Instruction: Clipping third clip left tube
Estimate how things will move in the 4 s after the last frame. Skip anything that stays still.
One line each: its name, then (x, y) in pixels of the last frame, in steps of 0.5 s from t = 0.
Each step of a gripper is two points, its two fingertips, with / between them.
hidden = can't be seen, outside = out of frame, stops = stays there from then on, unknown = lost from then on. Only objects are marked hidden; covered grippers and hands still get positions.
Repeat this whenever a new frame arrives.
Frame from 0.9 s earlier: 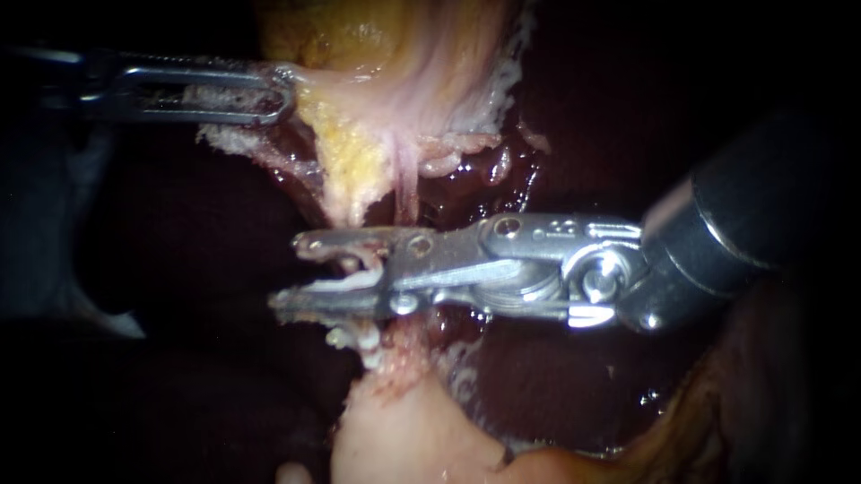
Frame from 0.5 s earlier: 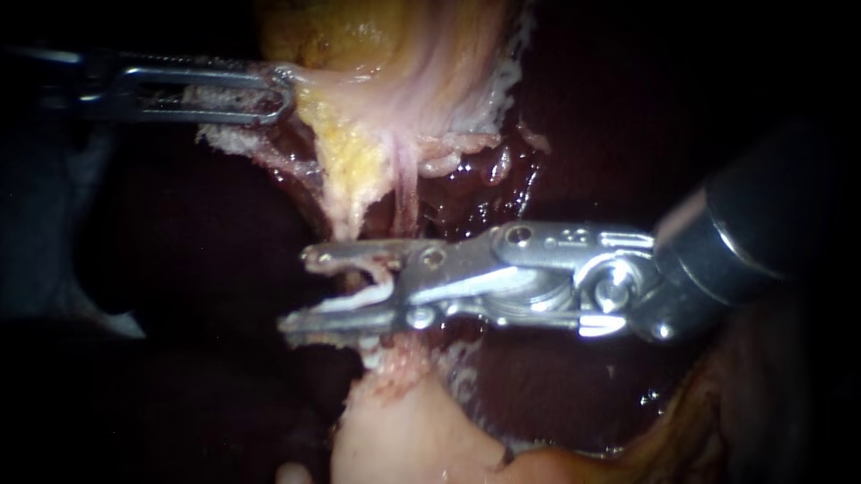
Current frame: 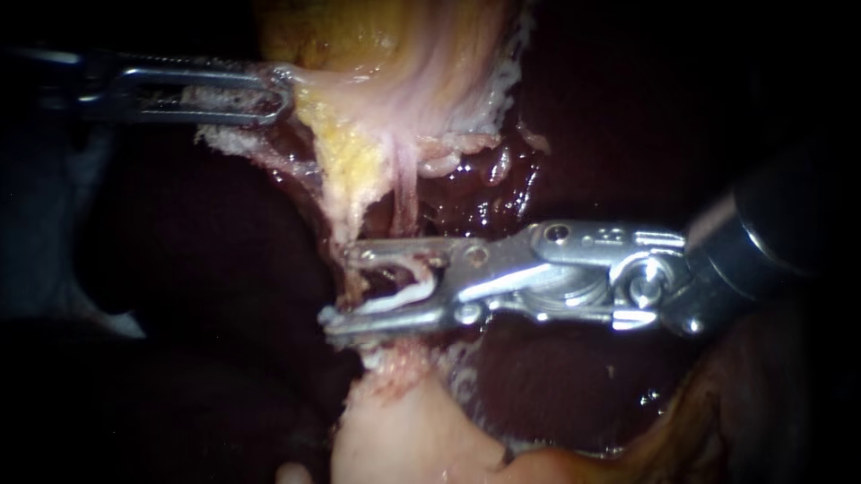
white surgical clip: (397, 282) (421, 262) (421, 255) (388, 251) (356, 247) (323, 243) (320, 248) (317, 252) (313, 257)
right gripper: (346, 253)/(326, 329) (375, 233)/(358, 307) (374, 230)/(366, 301) (338, 226)/(326, 296) (301, 222)/(286, 291) (265, 218)/(246, 286) (261, 229)/(248, 282) (258, 240)/(250, 277) (254, 251)/(252, 273)

